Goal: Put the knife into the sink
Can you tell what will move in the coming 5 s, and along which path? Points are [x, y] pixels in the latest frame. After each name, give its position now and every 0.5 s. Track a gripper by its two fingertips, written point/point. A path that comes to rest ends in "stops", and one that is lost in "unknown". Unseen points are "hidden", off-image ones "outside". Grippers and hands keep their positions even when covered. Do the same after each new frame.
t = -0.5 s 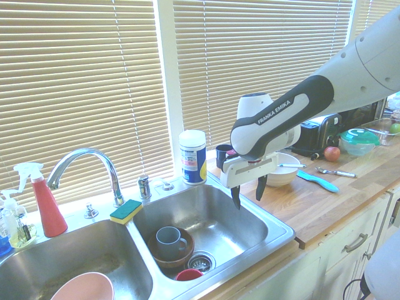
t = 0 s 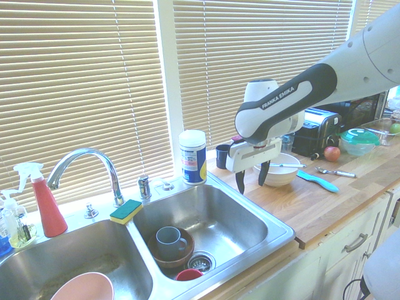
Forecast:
silver table knife: [278, 165] [278, 165] [278, 165] [278, 165] [278, 165] [278, 165] [278, 163] [276, 151] [244, 147] [216, 170] [209, 193]
robot gripper: [242, 194]/[261, 186] [262, 179]/[275, 171] [281, 165]/[289, 156] [286, 169]/[294, 161] [288, 171]/[295, 164] [288, 171]/[294, 164] [290, 170]/[293, 165] [284, 158]/[288, 155] [249, 156]/[253, 154] [219, 179]/[224, 177] [212, 202]/[217, 200]

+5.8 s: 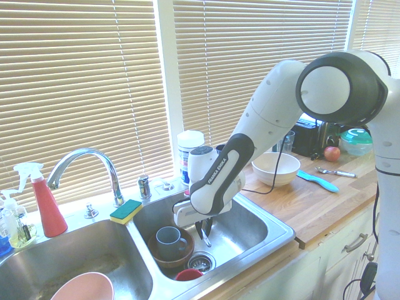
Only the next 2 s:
silver table knife: [201, 229] [199, 237] [200, 241] [200, 245] [200, 252]
robot gripper: [202, 239]/[207, 237] [201, 246]/[205, 245] [200, 250]/[205, 248] [200, 254]/[204, 252] [199, 255]/[205, 253]

